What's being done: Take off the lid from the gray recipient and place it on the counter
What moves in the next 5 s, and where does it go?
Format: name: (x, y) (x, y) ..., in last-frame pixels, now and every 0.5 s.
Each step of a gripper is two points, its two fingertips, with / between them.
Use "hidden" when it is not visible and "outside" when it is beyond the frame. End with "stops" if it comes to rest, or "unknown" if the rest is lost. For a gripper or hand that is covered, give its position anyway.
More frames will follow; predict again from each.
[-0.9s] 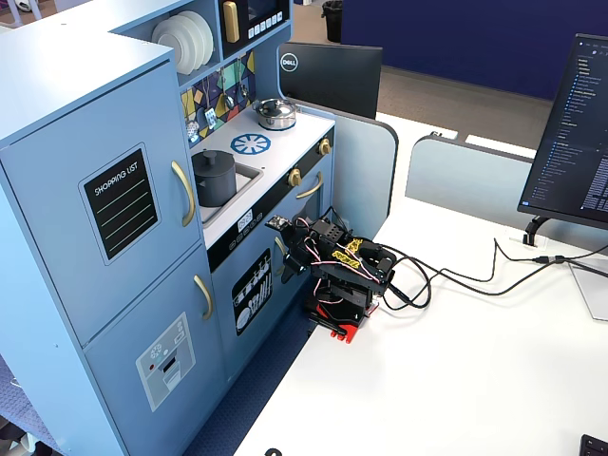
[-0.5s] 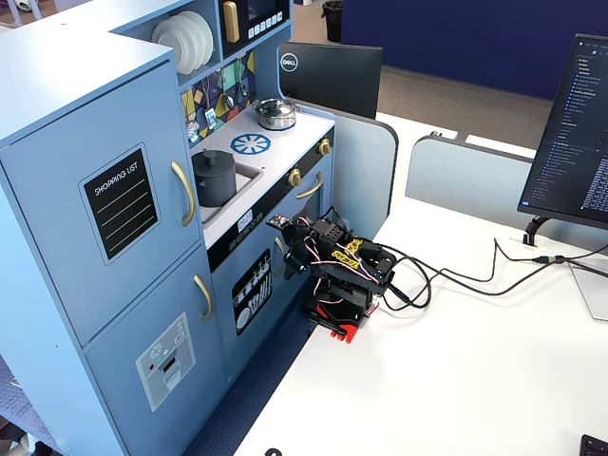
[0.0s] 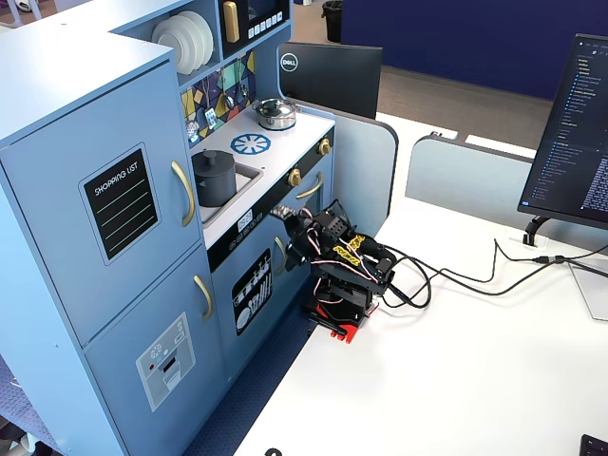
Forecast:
gray pot lid: (212, 162) (212, 162) (212, 162) (212, 162) (218, 153) (226, 142) (234, 130) (244, 136) (255, 147) (265, 155) (266, 156)
black robot gripper: (286, 270)/(289, 270) (249, 208)/(257, 203) (221, 170)/(233, 161) (208, 167)/(219, 157) (212, 155)/(222, 146) (219, 141)/(228, 135) (227, 126)/(234, 123) (238, 133)/(244, 129) (249, 144)/(255, 140) (257, 154)/(265, 150) (251, 153)/(271, 147)

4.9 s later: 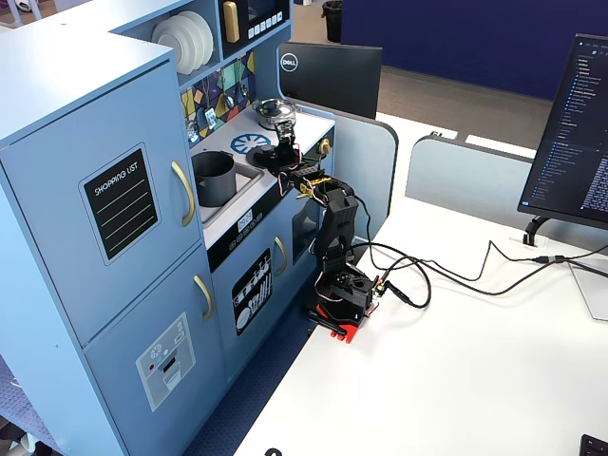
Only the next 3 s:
black robot gripper: (253, 156)/(271, 149) (245, 143)/(270, 139) (283, 202)/(290, 199) (274, 260)/(276, 260) (279, 282)/(282, 282) stops

